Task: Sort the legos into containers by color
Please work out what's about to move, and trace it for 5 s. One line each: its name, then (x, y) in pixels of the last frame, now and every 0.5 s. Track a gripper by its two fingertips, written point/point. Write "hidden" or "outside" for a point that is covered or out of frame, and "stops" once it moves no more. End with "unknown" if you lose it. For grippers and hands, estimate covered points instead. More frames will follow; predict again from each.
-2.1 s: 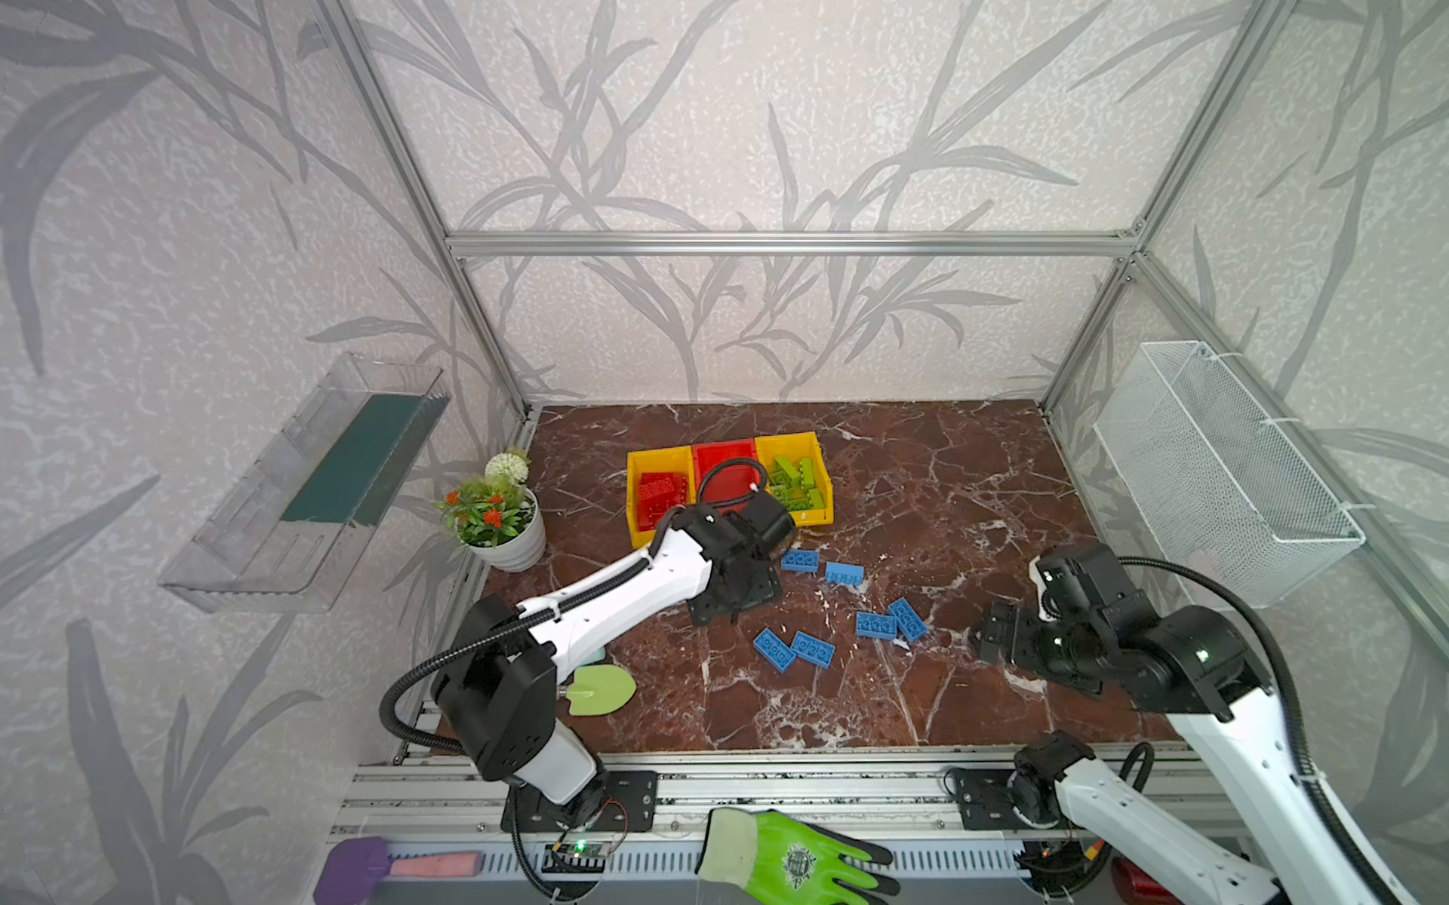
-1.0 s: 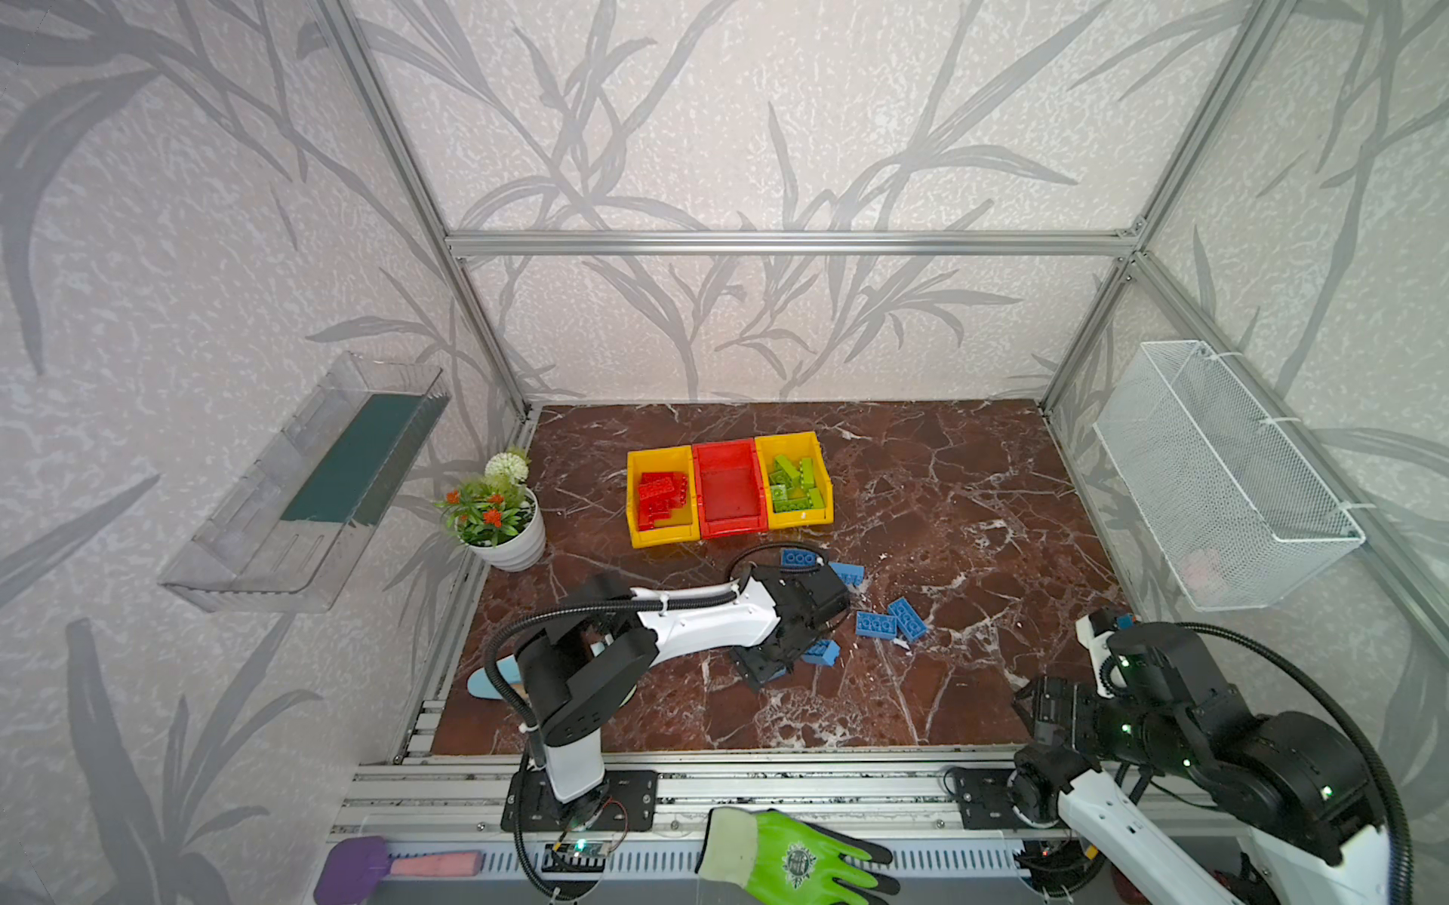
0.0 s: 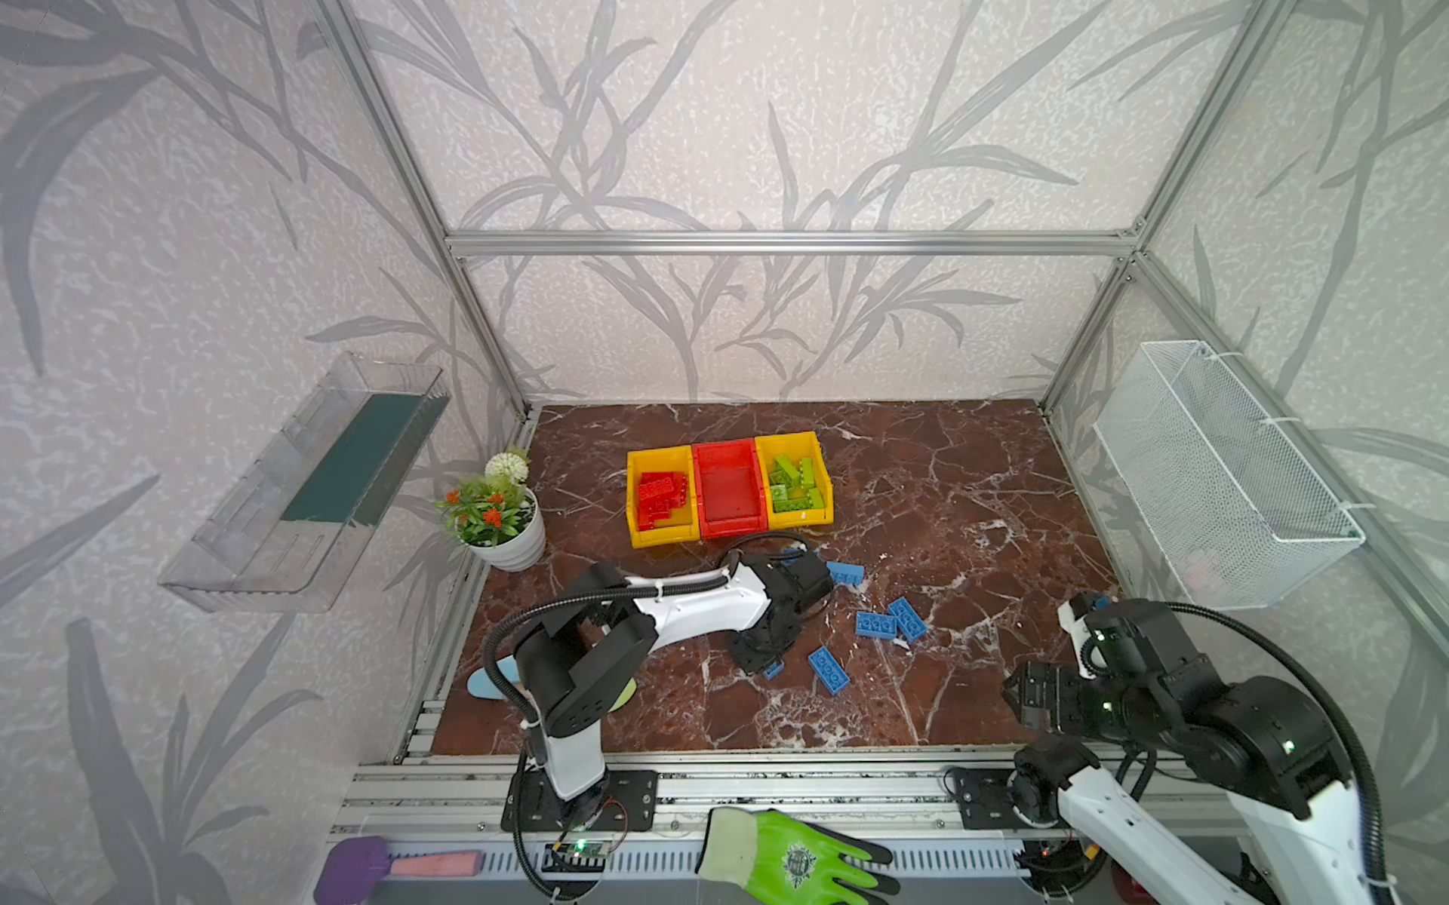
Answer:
blue lego brick: (768, 661) (743, 523) (716, 491) (731, 490) (740, 495) hidden (740, 495) (740, 495) (740, 495) (740, 495) hidden
robot's left gripper: (756, 663)/(768, 652) (734, 520)/(748, 513) (708, 492)/(722, 488) (707, 490)/(740, 481) (710, 505)/(756, 494) (756, 564)/(811, 564) (772, 556)/(824, 564) stops
robot's right gripper: (1005, 690)/(1074, 702) (964, 632)/(1030, 645) (926, 565)/(988, 577) (922, 554)/(985, 568) (937, 568)/(1001, 580) (977, 634)/(1042, 646) (990, 653)/(1056, 668) (979, 637)/(1047, 654) (967, 624)/(1034, 639) (960, 619)/(1027, 632) (957, 615)/(1024, 626)

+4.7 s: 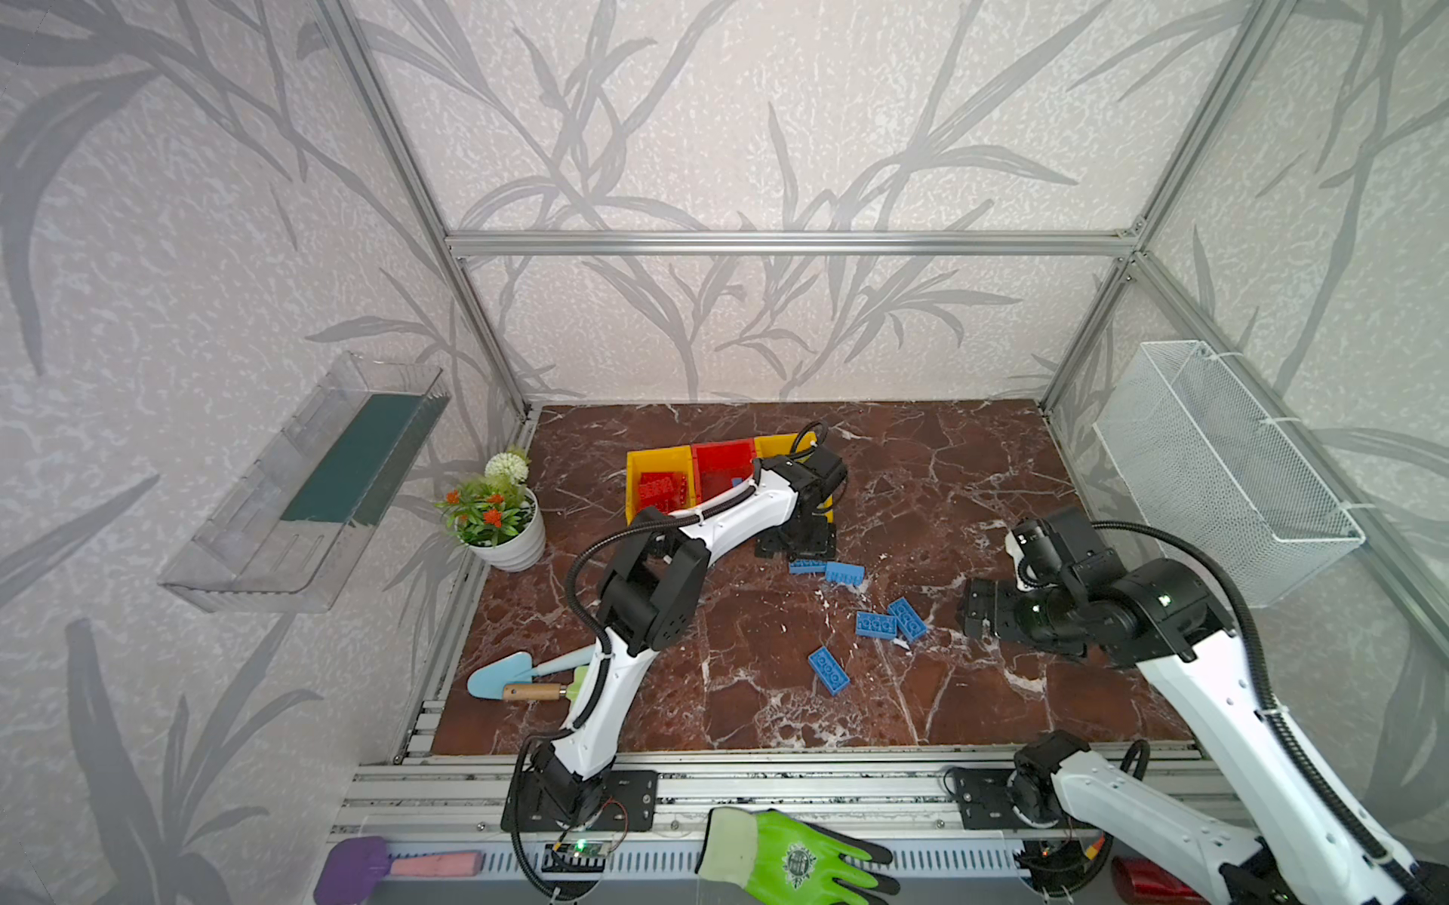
blue lego brick: (806, 563) (806, 563) (806, 563) (797, 561) (759, 521) (722, 482) stops
robot's left gripper: (777, 556)/(823, 559) (781, 549)/(830, 547) (781, 563)/(828, 561) (785, 567)/(818, 566) (773, 561)/(805, 562) (719, 489)/(752, 483) (707, 475)/(737, 468) (711, 476)/(752, 462) (768, 528)/(817, 519) (812, 572)/(862, 564) (819, 570)/(867, 560)
robot's right gripper: (959, 615)/(1025, 628) (958, 614)/(1024, 626) (962, 612)/(1029, 624) (966, 610)/(1032, 623) (960, 605)/(1026, 617) (922, 554)/(983, 566) (896, 532)/(956, 543) (902, 529)/(963, 541) (949, 593)/(1015, 604) (995, 655)/(1065, 667) (1007, 667)/(1079, 679)

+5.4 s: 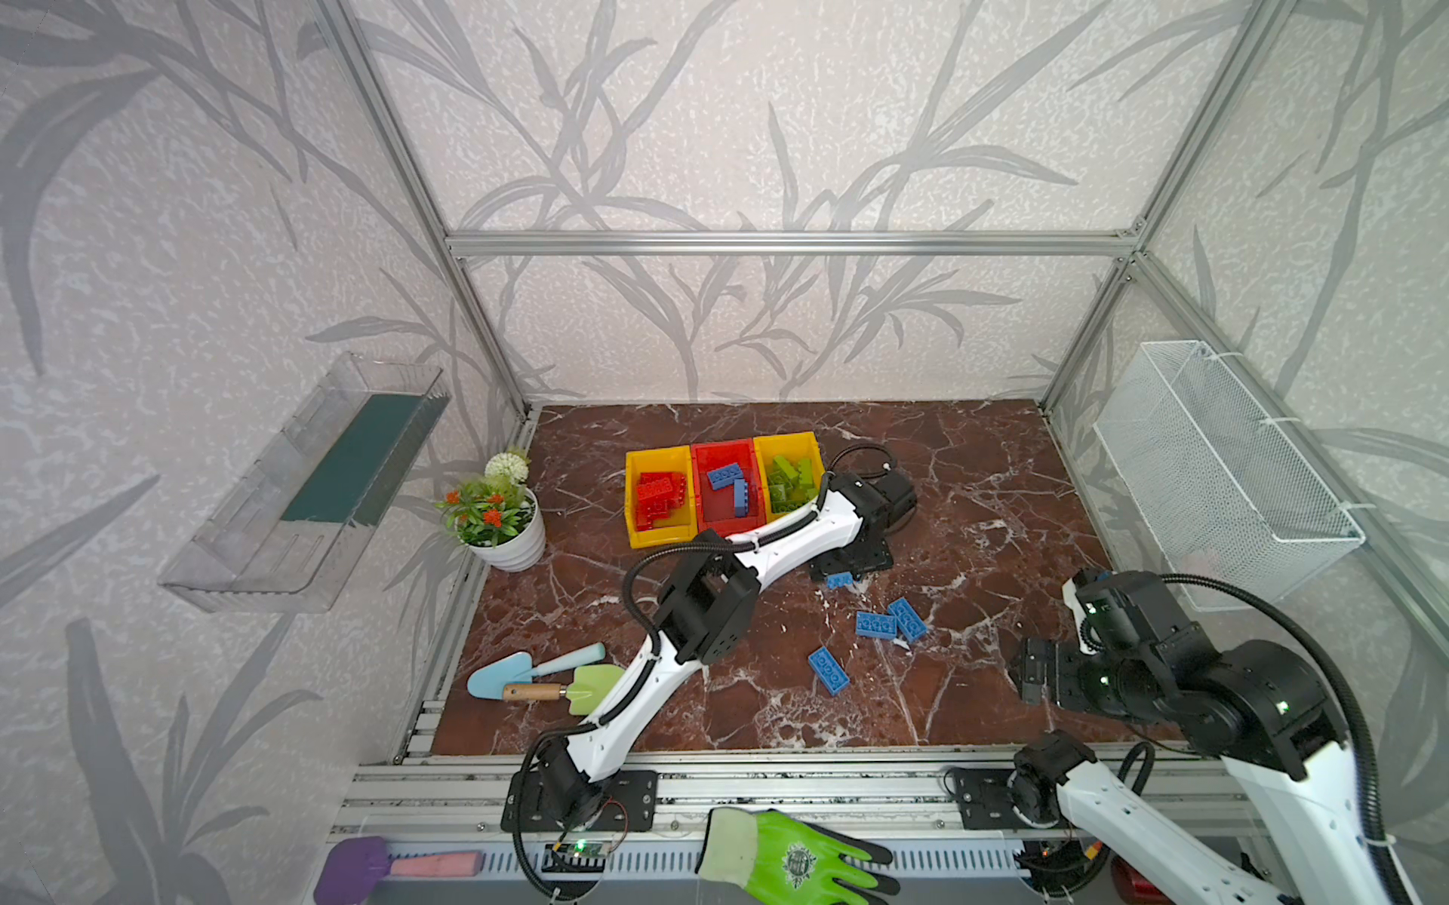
blue lego brick: (842, 577) (838, 579) (831, 577) (774, 513) (726, 481) (725, 482) (727, 491) (728, 499) stops
robot's left gripper: (822, 576)/(869, 567) (827, 578)/(858, 573) (816, 572)/(847, 567) (759, 500)/(792, 492) (706, 485)/(737, 476) (705, 483)/(745, 471) (715, 523)/(758, 509) (761, 622)/(811, 609) (798, 663)/(847, 645) (811, 677)/(844, 664) (815, 664)/(829, 658)
robot's right gripper: (1012, 669)/(1086, 681) (1013, 668)/(1087, 680) (1009, 661)/(1082, 674) (951, 594)/(1017, 605) (902, 561)/(963, 570) (898, 549)/(960, 561) (916, 571)/(980, 581) (962, 644)/(1028, 646) (982, 674)/(1046, 674) (1002, 699)/(1068, 697) (1006, 702)/(1073, 699)

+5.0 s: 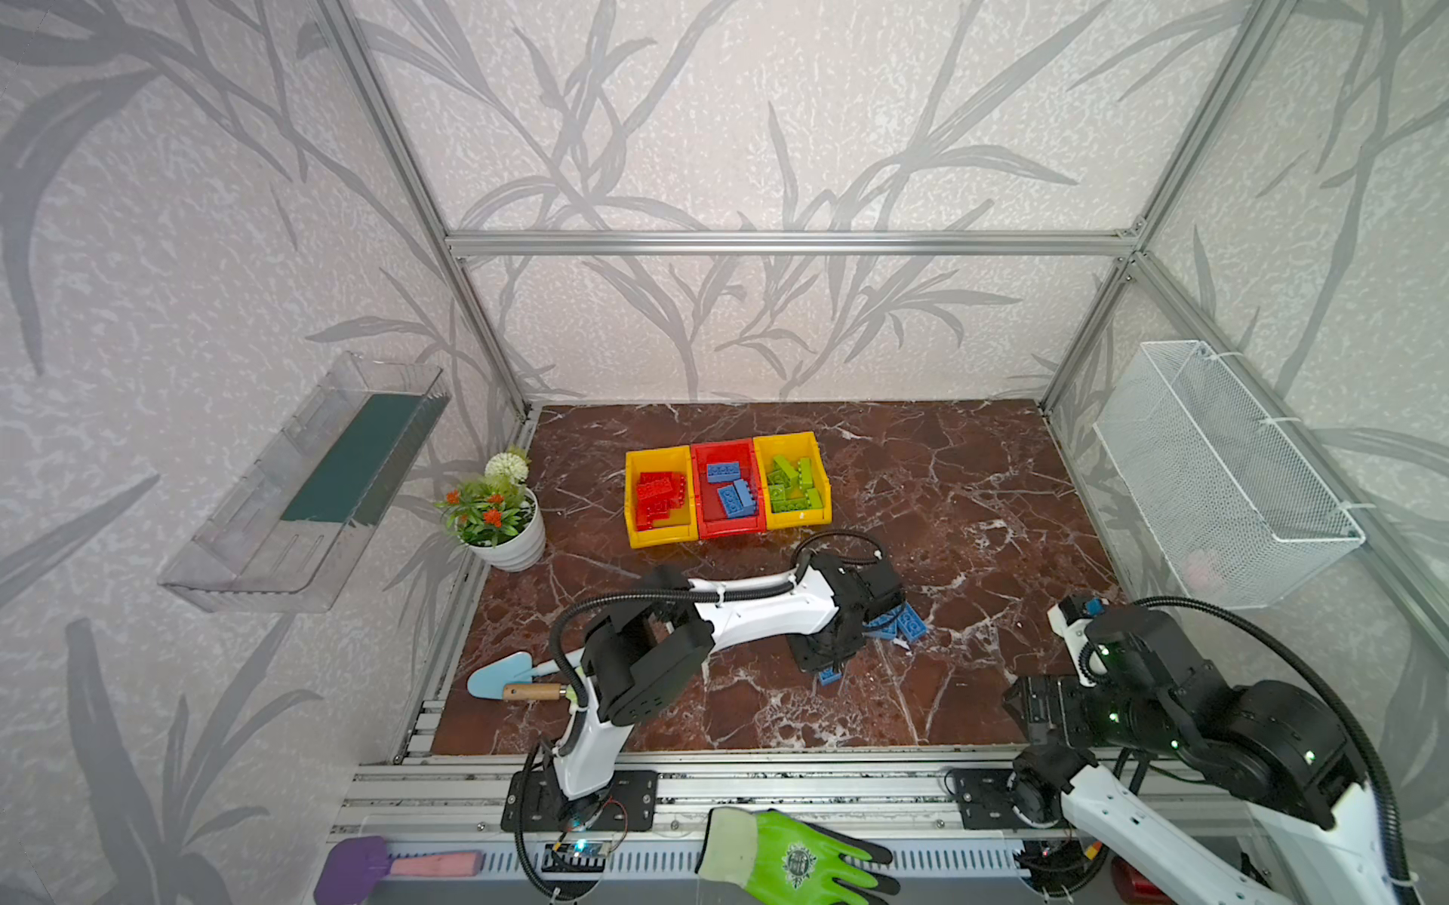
blue lego brick: (822, 665) (758, 551) (734, 499) stops
blue lego brick: (876, 624) (876, 624) (876, 624) (876, 624) (876, 624) hidden hidden hidden hidden hidden (713, 482)
robot's left gripper: (814, 661)/(828, 655) (754, 551)/(768, 545) (721, 498)/(734, 494) (720, 488)/(752, 479) (818, 569)/(863, 572) (851, 610)/(890, 640) (855, 612)/(882, 649) (868, 625)/(881, 647) (847, 613)/(857, 625) (745, 488)/(758, 493) (709, 470)/(737, 473)
robot's right gripper: (1005, 701)/(1072, 698) (960, 643)/(1026, 644) (896, 560)/(958, 562) (893, 545)/(955, 549) (962, 613)/(1029, 619) (996, 673)/(1065, 676) (1007, 678)/(1077, 686) (1005, 667)/(1077, 676) (1001, 660)/(1073, 671) (929, 600)/(993, 609) (890, 575)/(948, 581)

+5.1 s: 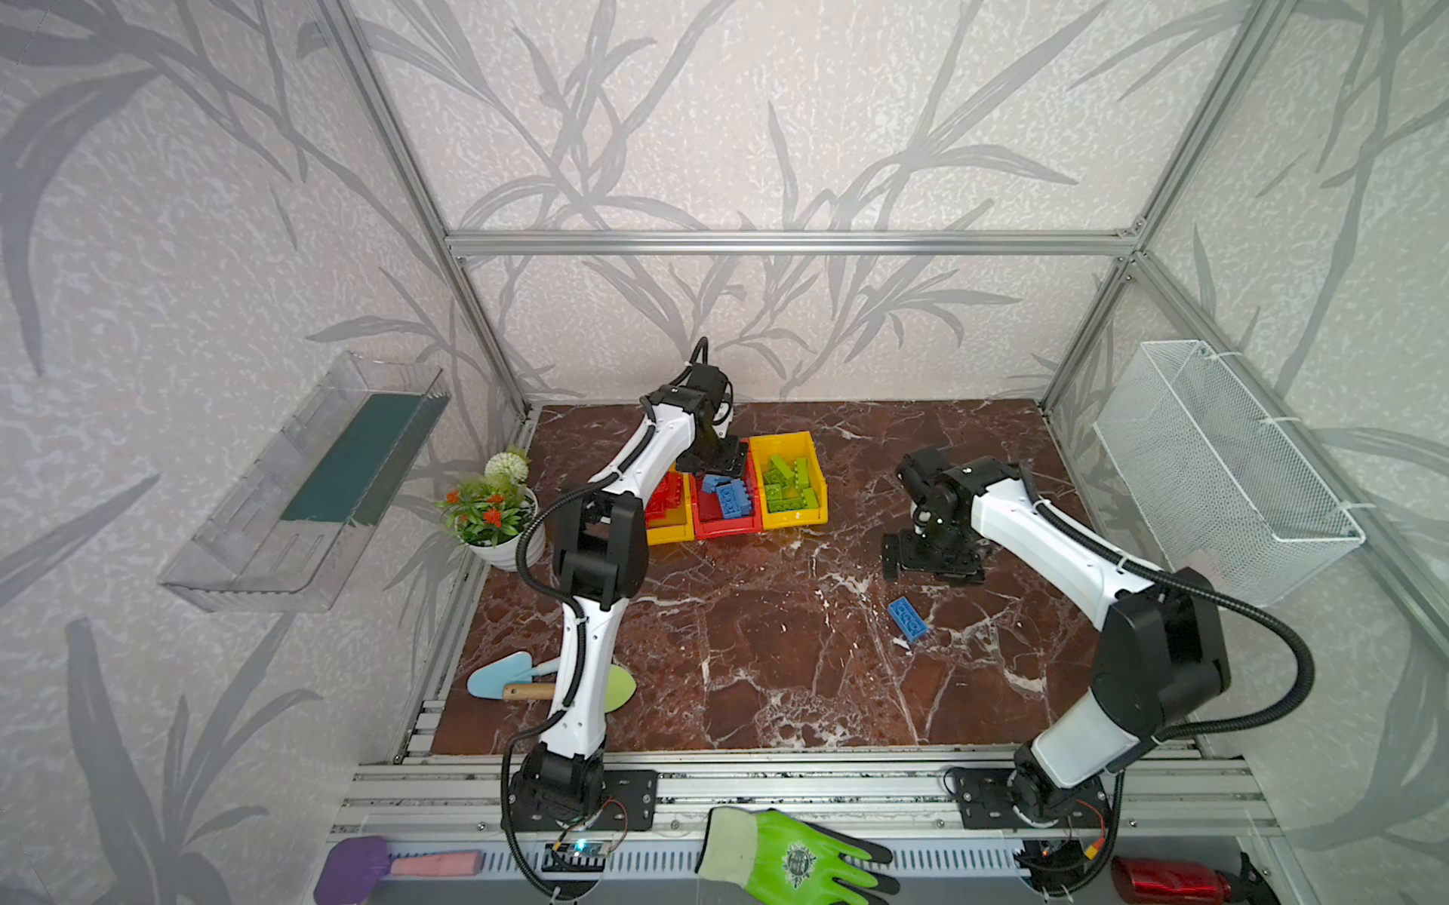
blue lego brick: (908, 618) (908, 618) (912, 622) (844, 572) (777, 522) (722, 482) stops
robot's left gripper: (707, 469)/(744, 474) (697, 462)/(739, 462) (615, 534)/(668, 528) (541, 594)/(604, 569) (515, 591)/(580, 560) (494, 584)/(558, 547) (499, 576)/(561, 542) (522, 553)/(582, 531) (542, 555)/(598, 538) (563, 543)/(616, 531) (565, 537)/(618, 526)
robot's right gripper: (888, 580)/(946, 584) (886, 615)/(934, 614) (898, 621)/(913, 619) (816, 541)/(832, 538) (737, 497)/(751, 495) (698, 475)/(724, 468) (686, 471)/(730, 455) (800, 506)/(850, 484) (942, 561)/(1001, 554) (932, 542)/(985, 535) (927, 532)/(978, 525)

